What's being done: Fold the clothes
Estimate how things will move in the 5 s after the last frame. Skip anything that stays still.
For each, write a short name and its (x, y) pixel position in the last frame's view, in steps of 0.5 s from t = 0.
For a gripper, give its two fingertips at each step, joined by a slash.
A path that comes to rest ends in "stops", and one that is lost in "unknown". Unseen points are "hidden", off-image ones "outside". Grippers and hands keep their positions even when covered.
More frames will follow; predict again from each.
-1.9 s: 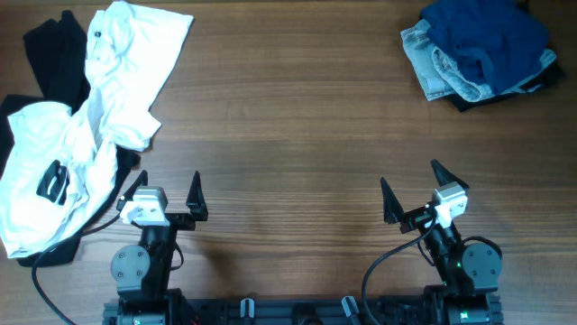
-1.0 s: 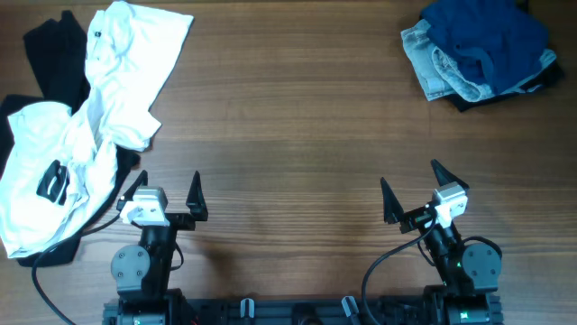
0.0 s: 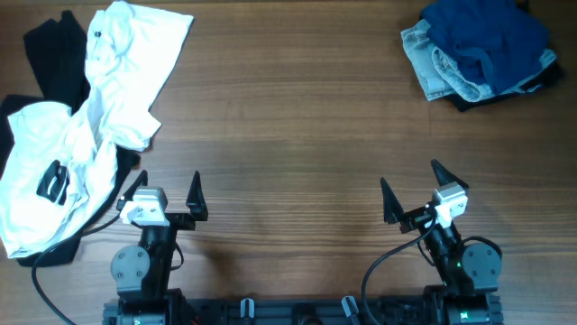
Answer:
white T-shirt with black lettering: (88, 132) (88, 132) (88, 132) (88, 132) (88, 132) (93, 126) (159, 129) (288, 153) (288, 153) (288, 153) (272, 151)
robot's left gripper: (145, 172)/(194, 173) (148, 167)/(197, 171) (138, 146)/(188, 143) (156, 145)/(197, 135) (103, 152)/(136, 133) (109, 130)/(109, 130) (210, 111)/(210, 111) (318, 126)/(353, 137) (202, 61)/(247, 61) (212, 82)/(235, 82) (225, 90)/(225, 90)
robot's right gripper: (384, 176)/(429, 160) (410, 167)/(467, 151) (410, 106)/(467, 91) (350, 83)/(380, 69) (352, 84)/(375, 77) (357, 83)/(371, 78) (385, 69)/(393, 69) (415, 67)/(424, 69) (389, 44)/(417, 42) (384, 62)/(410, 61) (374, 67)/(401, 65)

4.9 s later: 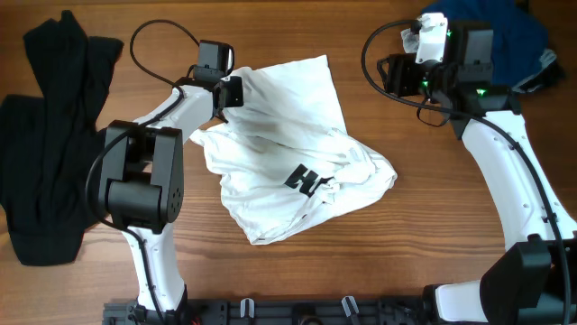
white T-shirt with black lettering: (288, 153) (207, 141) (209, 142) (244, 130) (290, 113) (287, 112) (287, 112) (287, 112) (279, 117) (240, 144) (188, 197)
robot's left gripper: (224, 90)/(228, 90) (93, 21)/(93, 21) (108, 44)/(108, 44) (111, 56)/(111, 56) (169, 98)/(170, 97) (146, 97)/(146, 97) (149, 102)/(149, 101) (149, 102)/(149, 102) (148, 102)/(148, 102) (59, 82)/(59, 82) (88, 73)/(88, 73)
robot's right gripper: (378, 65)/(405, 64) (319, 122)/(346, 115) (274, 165)/(292, 139) (310, 138)/(311, 138) (355, 73)/(373, 72) (336, 152)/(355, 154) (294, 161)/(318, 153) (284, 185)/(307, 162) (314, 136)/(314, 136) (519, 13)/(519, 13) (379, 76)/(393, 73)

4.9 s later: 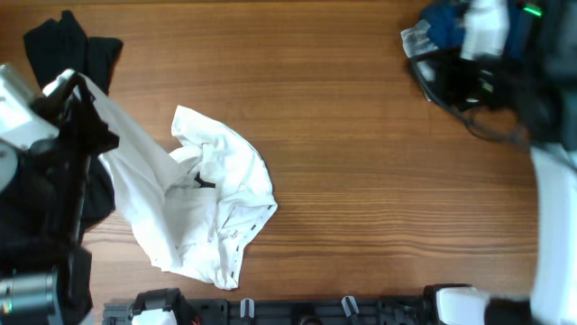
white T-shirt with black lettering: (188, 197) (189, 197) (189, 197) (192, 194) (230, 161) (225, 164) (225, 164) (229, 152) (249, 106) (281, 111) (261, 152)
robot's left gripper: (83, 77)/(83, 77) (98, 74)/(98, 74) (100, 70)/(100, 70) (101, 73)/(101, 73) (122, 101)/(122, 101) (87, 109)/(87, 109) (87, 109)/(87, 109) (87, 110)/(87, 110) (79, 66)/(79, 65) (47, 56)/(47, 56) (46, 97)/(46, 97)
robot's right gripper: (408, 65)/(423, 62) (256, 152)/(275, 128) (234, 151)/(254, 130) (236, 152)/(237, 151) (309, 52)/(309, 52) (229, 145)/(254, 137) (231, 167)/(248, 162) (261, 139)/(261, 139) outside outside outside

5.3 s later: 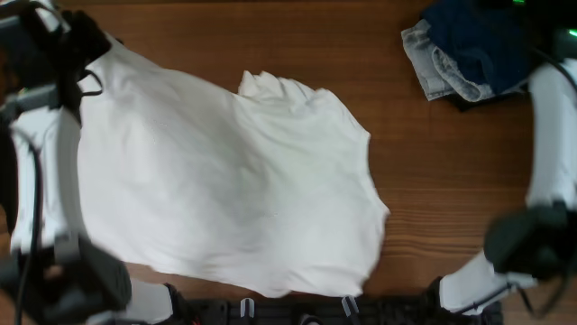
white T-shirt with black lettering: (227, 182) (239, 181) (238, 177) (240, 168) (265, 131) (269, 155) stops
robot's left gripper: (91, 21)/(91, 21) (151, 43)/(151, 43) (136, 54)/(136, 54) (133, 53)/(133, 53) outside (149, 64)/(149, 64) (138, 106)/(167, 92) (104, 135)/(149, 113) (110, 220)/(145, 184) (100, 222)/(115, 187) (109, 203)/(109, 203)
robot's right gripper: outside (247, 59)/(268, 47) (265, 73)/(274, 71) outside outside (401, 64)/(402, 64) (385, 121)/(404, 125) (406, 109)/(431, 111) (344, 184)/(370, 184) (344, 182)/(370, 181) (348, 186)/(373, 187)

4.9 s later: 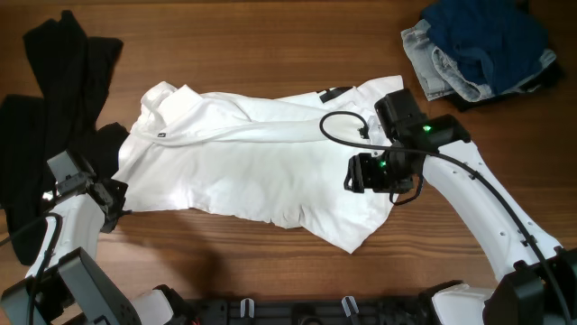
white T-shirt with black lettering: (267, 158) (267, 158) (268, 157) (273, 159) (278, 161) (279, 161) (285, 165) (291, 152) (292, 142) stops
robot's left gripper: (109, 204)/(109, 204) (113, 186)/(113, 186) (114, 188)/(114, 188) (110, 189)/(110, 189) (118, 165)/(118, 165) (123, 163)/(123, 163) (123, 163)/(123, 163) (118, 166)/(118, 166) (145, 144)/(145, 144) stops
robot's right gripper: (347, 185)/(373, 186) (344, 239)/(366, 239) (355, 245)/(355, 245) (384, 204)/(384, 204) (354, 184)/(373, 185) (325, 232)/(351, 225) (353, 226)/(353, 226) (372, 187)/(372, 187) (364, 126)/(364, 126) (337, 144)/(364, 142) (335, 155)/(353, 155)

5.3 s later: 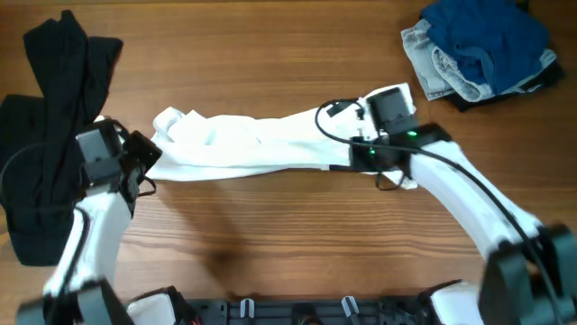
white T-shirt with black lettering: (290, 143) (303, 174) (301, 179) (304, 176) (307, 175) (307, 175) (309, 174) (277, 167) (268, 161) (282, 161) (287, 161)
robot's left gripper: (145, 145)/(145, 145) (140, 191)/(140, 191) (136, 206)/(136, 206) (154, 194)/(154, 193) (148, 192)/(175, 171) (154, 189)/(188, 179) (185, 175)/(204, 173) (165, 174)/(166, 174) (146, 146)/(147, 146) (226, 131)/(239, 129) (199, 131)/(239, 121)
robot's right gripper: (355, 158)/(355, 158) (395, 222)/(395, 222) (383, 188)/(383, 188) (368, 123)/(368, 123) (348, 122)/(386, 121) (346, 116)/(385, 114) (346, 115)/(385, 114) (349, 121)/(380, 120) stops

